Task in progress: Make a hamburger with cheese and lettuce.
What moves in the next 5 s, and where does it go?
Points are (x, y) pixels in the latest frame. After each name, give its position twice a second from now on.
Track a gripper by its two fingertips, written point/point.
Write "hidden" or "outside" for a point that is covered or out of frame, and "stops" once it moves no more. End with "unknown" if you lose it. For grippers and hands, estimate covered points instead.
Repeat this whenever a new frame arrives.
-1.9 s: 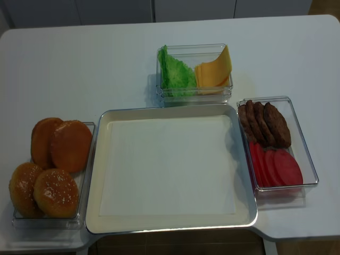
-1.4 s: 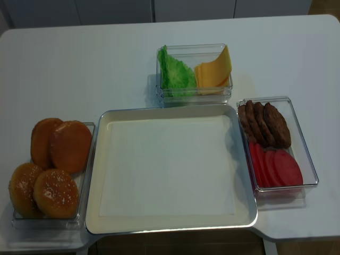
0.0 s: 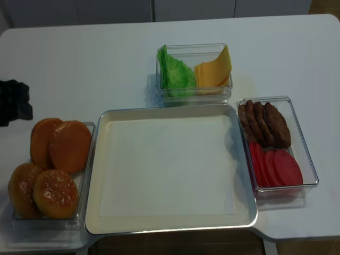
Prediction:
plain bottom bun: (47, 144) (47, 144) (47, 144) (47, 144) (47, 144) (47, 144) (47, 144) (47, 144) (46, 142) (44, 137) (40, 123)
black robot gripper: (31, 118)/(29, 116) (33, 123)/(31, 121) (41, 114)/(39, 112) (44, 118)/(40, 117) (47, 123)/(41, 121) (48, 126)/(42, 125) (48, 128)/(42, 128) (48, 131)/(42, 131) (47, 131)/(42, 130) (43, 126)/(40, 125) (37, 112)/(33, 112)

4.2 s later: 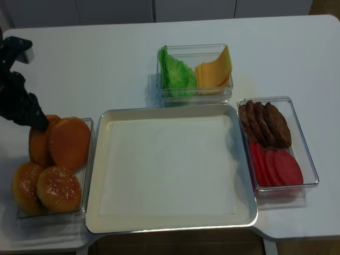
plain bottom bun: (45, 141) (43, 134) (37, 113) (49, 101) hidden hidden hidden hidden hidden hidden hidden
black robot gripper: (45, 130)/(41, 129) (42, 122)/(38, 122) (33, 103)/(29, 103) (44, 91)/(40, 92) (82, 108)/(79, 110) (122, 130)/(118, 132) (155, 148)/(152, 151) (163, 153)/(161, 155) (165, 155)/(163, 158) (166, 156)/(164, 159) (168, 159)/(165, 161)

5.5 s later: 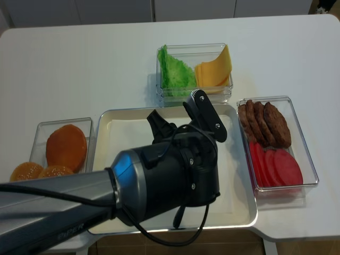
black robot gripper: (170, 165)/(167, 166) (172, 165)/(165, 167) (176, 163)/(166, 166) (161, 144)/(150, 148) (132, 115)/(120, 121) (69, 113)/(58, 108) (40, 132)/(28, 128) (23, 190)/(12, 190) (5, 252)/(0, 252) outside outside

